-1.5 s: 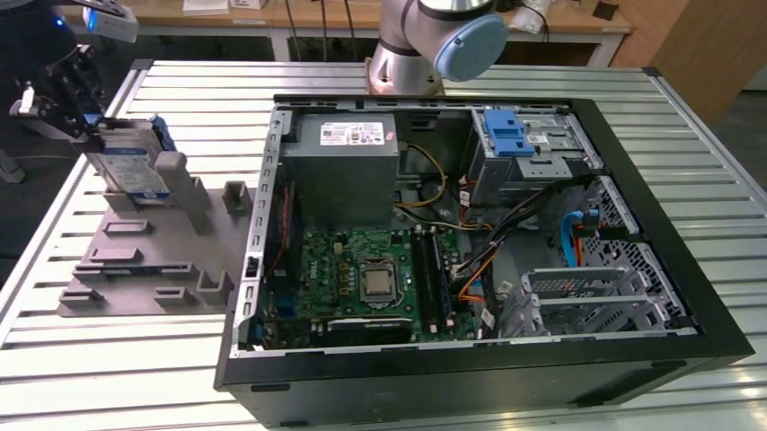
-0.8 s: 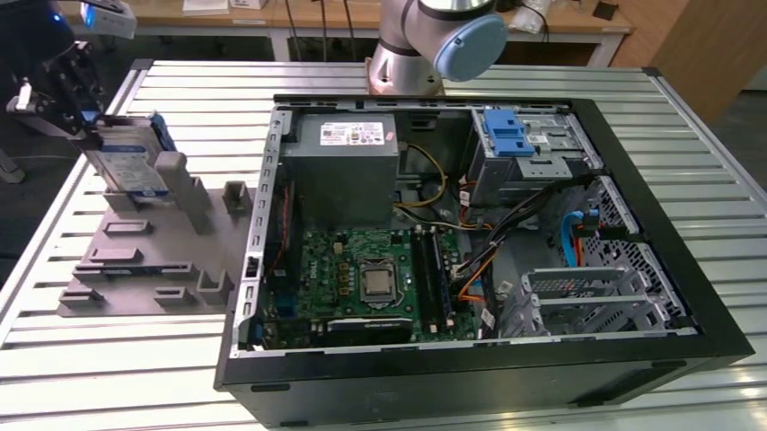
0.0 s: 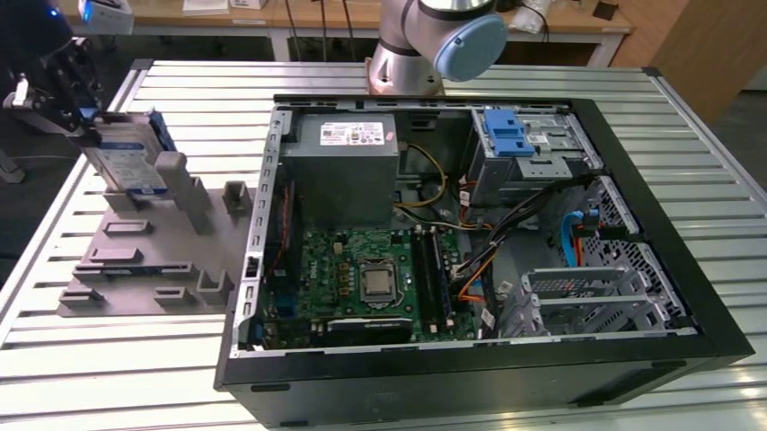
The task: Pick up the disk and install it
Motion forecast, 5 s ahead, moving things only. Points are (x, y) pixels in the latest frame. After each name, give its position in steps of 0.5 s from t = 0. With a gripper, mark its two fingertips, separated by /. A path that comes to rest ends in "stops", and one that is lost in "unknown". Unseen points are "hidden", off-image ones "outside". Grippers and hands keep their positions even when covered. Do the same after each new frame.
hard disk in blue caddy: (137, 158) (136, 157) (135, 156) (135, 155) (134, 154) (133, 152) (131, 150) (130, 148) (129, 146) stops
gripper: (102, 133)/(94, 148) (101, 131)/(93, 146) (101, 131)/(92, 145) (100, 130)/(91, 144) (99, 128)/(90, 142) (97, 125)/(88, 140) (96, 123)/(86, 137) (94, 120)/(85, 135) (93, 118)/(84, 133) stops

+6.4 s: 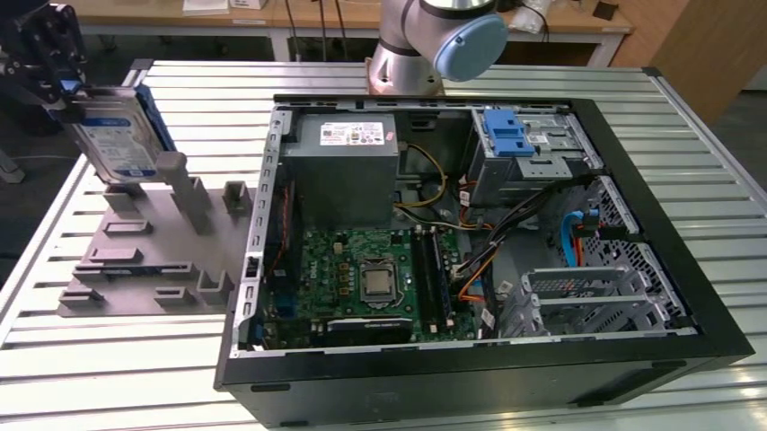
hard disk in blue caddy: (123, 138) (122, 135) (121, 134) (120, 132) (120, 132) (118, 129) (117, 126) (117, 124) (114, 121) (111, 115) (109, 111)
gripper: (87, 109)/(77, 123) (86, 107)/(76, 121) (84, 105)/(74, 119) (84, 104)/(74, 119) (84, 104)/(74, 118) (83, 102)/(72, 117) (81, 99)/(70, 114) (79, 97)/(69, 111) (76, 93)/(66, 107) (72, 86)/(61, 101) (70, 82)/(59, 97)

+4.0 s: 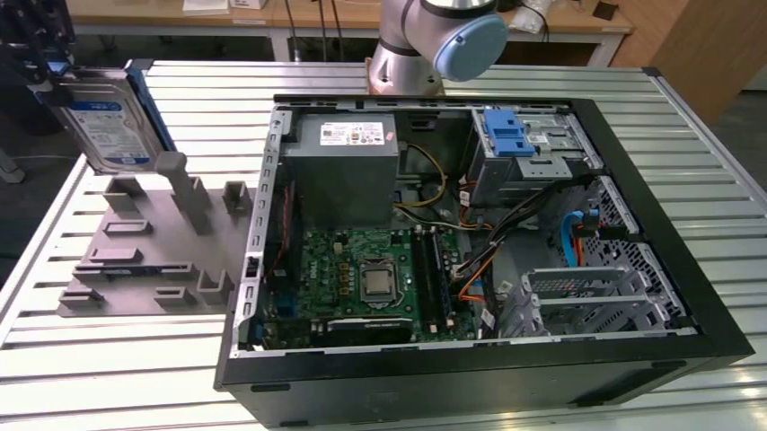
hard disk in blue caddy: (114, 121) (111, 115) (109, 111) (106, 108) (104, 105) (103, 103) (101, 101) (100, 98) (98, 96) (96, 92) (93, 88)
gripper: (76, 93)/(66, 107) (72, 86)/(61, 101) (70, 82)/(59, 97) (67, 79)/(56, 93) (66, 76)/(54, 90) (64, 73)/(53, 88) (62, 70)/(51, 85) (61, 67)/(49, 82) (59, 64)/(47, 79) (57, 61)/(44, 75) (53, 56)/(41, 70)

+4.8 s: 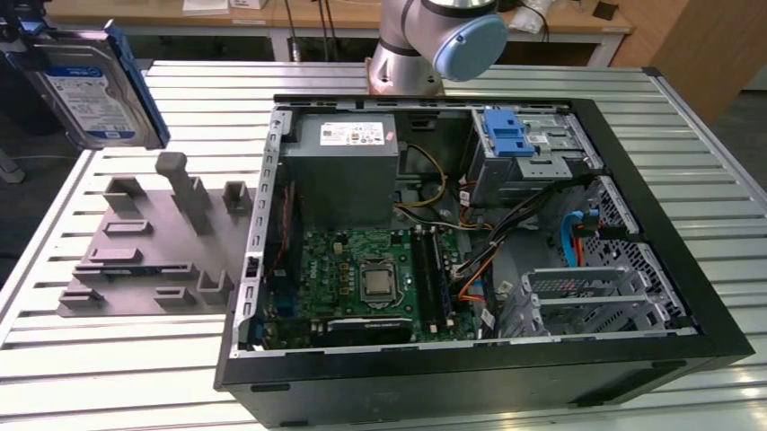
hard disk in blue caddy: (95, 90) (92, 86) (89, 81) (85, 74) (80, 64) (76, 55) (71, 47) (67, 38) (62, 29) (58, 20) (58, 20)
gripper: (55, 58)/(42, 72) (52, 53)/(39, 67) (48, 47)/(35, 61) (44, 41)/(31, 55) (37, 28)/(23, 42) (31, 18)/(16, 32) (24, 7)/(9, 21) outside/(1, 8) outside outside outside

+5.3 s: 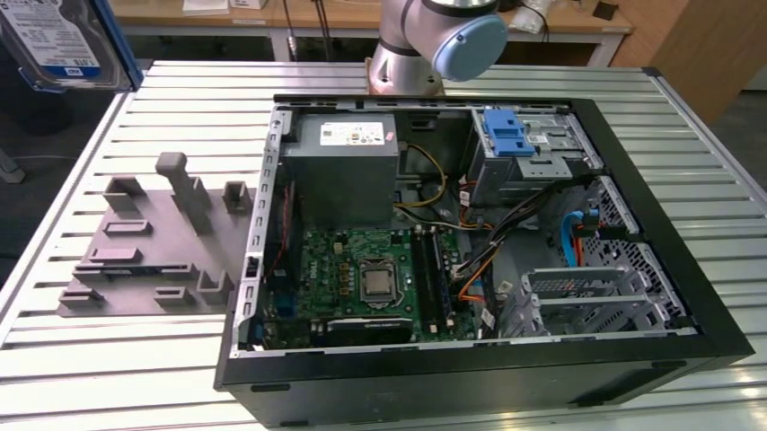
hard disk in blue caddy: (58, 20) (63, 21) (68, 22) (74, 22) (79, 23) (87, 23) (92, 23) (96, 23) (99, 23) stops

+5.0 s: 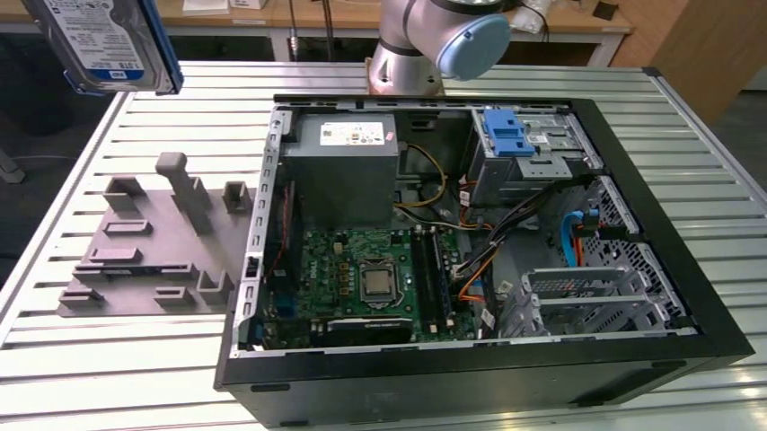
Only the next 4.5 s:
hard disk in blue caddy: (103, 23) (107, 23) (109, 23) (111, 25) (114, 29) (119, 34) (123, 39) (128, 44) (135, 48) (145, 53)
gripper: outside outside outside outside outside outside outside/(40, 5) outside/(54, 6) outside/(69, 9) outside/(79, 13)

